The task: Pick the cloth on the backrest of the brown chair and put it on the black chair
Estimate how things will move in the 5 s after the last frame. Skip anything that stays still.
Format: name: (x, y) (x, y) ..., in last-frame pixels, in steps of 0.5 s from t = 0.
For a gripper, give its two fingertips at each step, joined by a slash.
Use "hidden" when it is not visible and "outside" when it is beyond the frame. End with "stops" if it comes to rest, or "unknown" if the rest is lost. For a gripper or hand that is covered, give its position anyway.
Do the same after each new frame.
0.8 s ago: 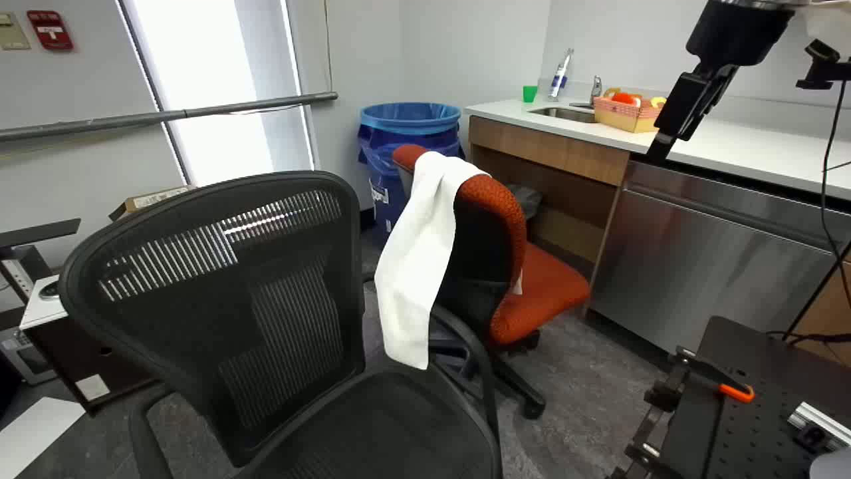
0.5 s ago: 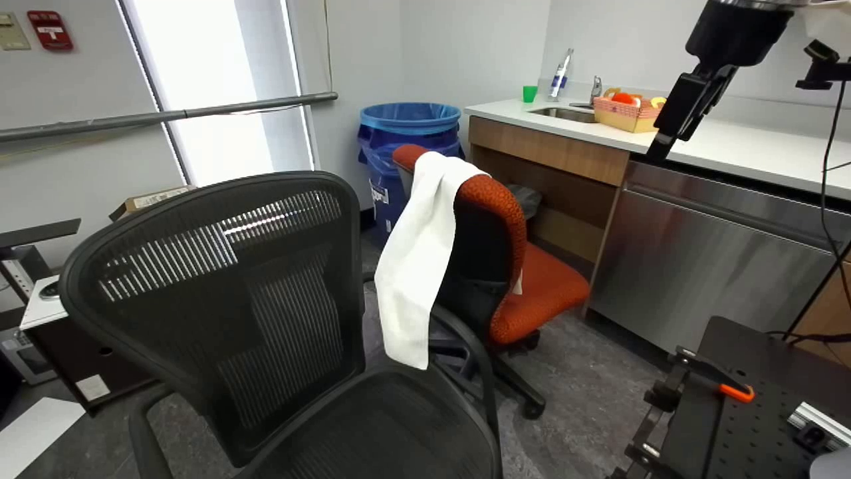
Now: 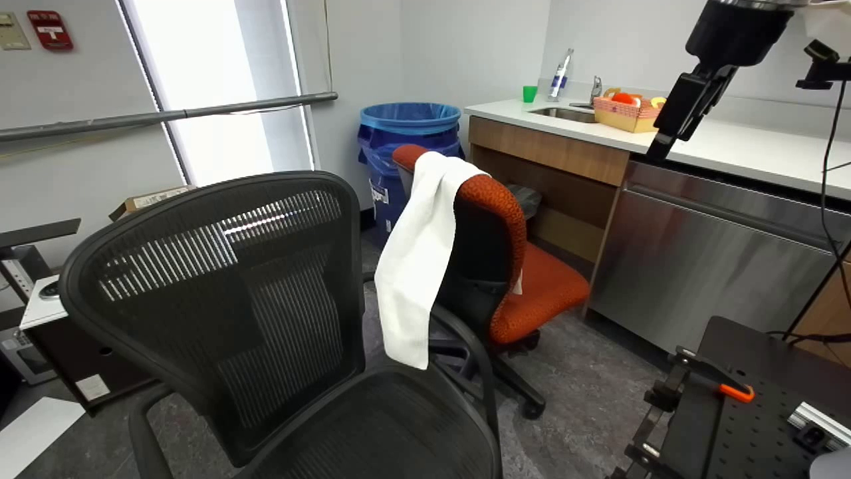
white cloth: (425, 250) (425, 250) (425, 250) (425, 250) (425, 250) (425, 250) (425, 250) (425, 250) (425, 250) (421, 245) (414, 230)
black robot gripper: (653, 160)/(683, 138) (612, 144)/(644, 127) (571, 128)/(605, 116) (519, 130)/(554, 122) (498, 135)/(532, 127) (484, 143)/(516, 134) (470, 151)/(502, 142) (456, 160)/(487, 150) (445, 164)/(470, 156) (435, 155)/(444, 154) (414, 130)/(422, 129)

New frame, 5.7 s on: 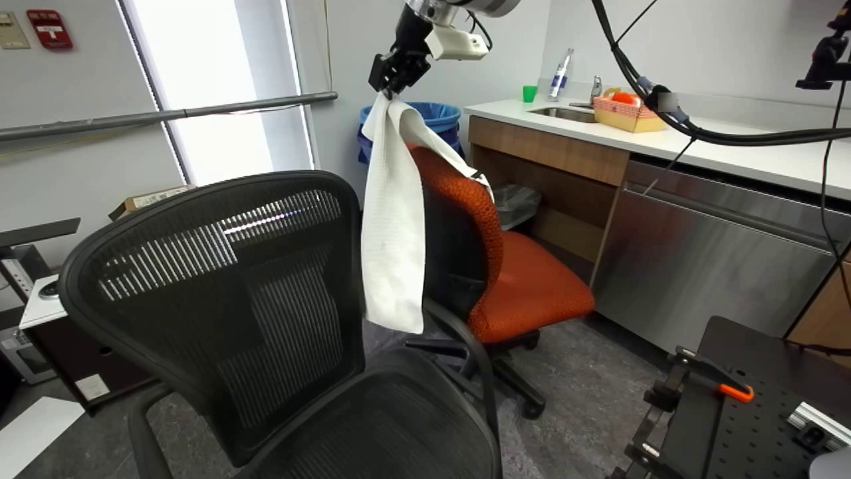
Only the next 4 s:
white cloth: (406, 209) (368, 200) (300, 229) (285, 249) (302, 209) (301, 234) (306, 263) (313, 290) (318, 306)
black robot gripper: (386, 96)/(392, 96) (329, 76)/(336, 76) (280, 64)/(288, 63) (271, 65)/(279, 64) (275, 65)/(283, 64) (282, 67)/(290, 66) (283, 75)/(293, 74) (283, 84)/(296, 83) (283, 89)/(298, 89)

